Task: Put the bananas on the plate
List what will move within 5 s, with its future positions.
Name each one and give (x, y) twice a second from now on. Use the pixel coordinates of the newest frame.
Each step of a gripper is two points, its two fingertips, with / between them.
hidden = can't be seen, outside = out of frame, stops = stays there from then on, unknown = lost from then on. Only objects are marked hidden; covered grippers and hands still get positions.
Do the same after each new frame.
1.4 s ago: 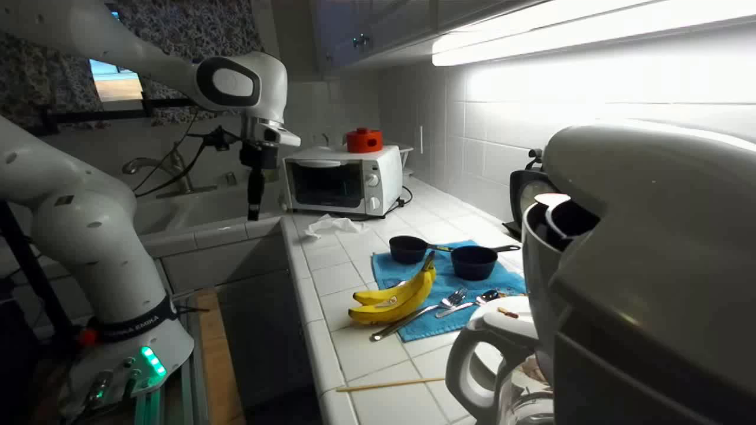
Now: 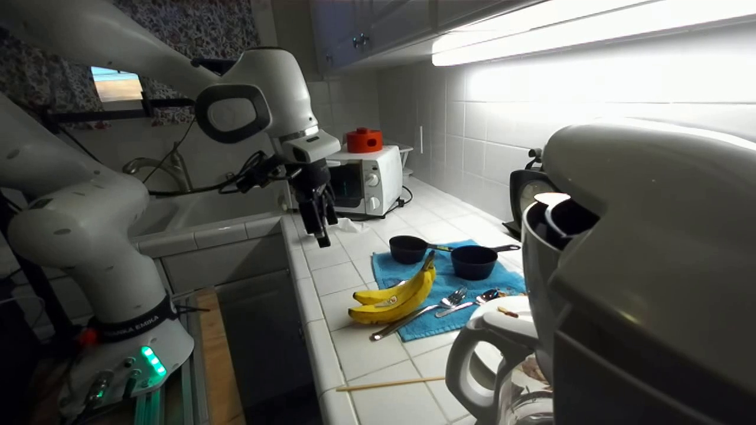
bunch of yellow bananas: (399, 300) (399, 300) (399, 300) (399, 300) (399, 300) (401, 300) (413, 294) (426, 288) (437, 279) (448, 278) (450, 280)
gripper: (326, 245)/(333, 225) (330, 242)/(336, 223) (360, 247)/(362, 228) (396, 261)/(391, 241) (423, 273)/(413, 252) (438, 273)/(429, 259) (440, 268)/(438, 265) (453, 263)/(451, 260) (464, 246)/(463, 242) (477, 241)/(477, 237) (476, 246)/(476, 242)

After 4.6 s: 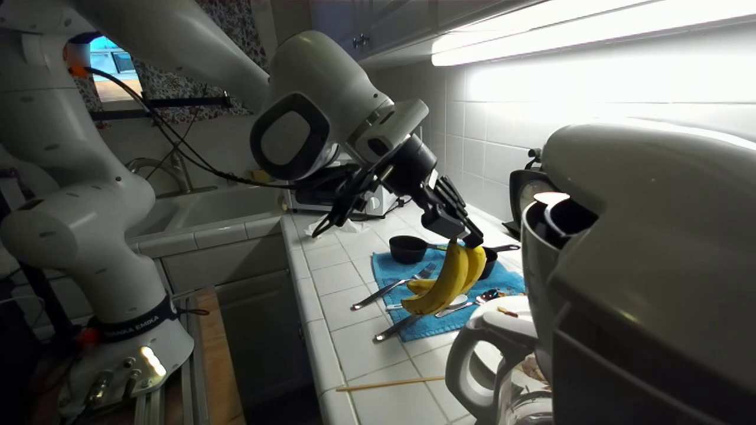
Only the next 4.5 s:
bunch of yellow bananas: (450, 279) (450, 281) (472, 287) (496, 294) (520, 301) (527, 306) (534, 311) stops
gripper: (478, 243)/(477, 239) (476, 247)/(475, 243) (497, 247)/(497, 243) (536, 247)/(535, 243) (570, 274)/(569, 268) (588, 282)/(580, 256) (555, 301)/(554, 263) (482, 296)/(495, 266) (447, 271)/(456, 247) (425, 267)/(419, 241)

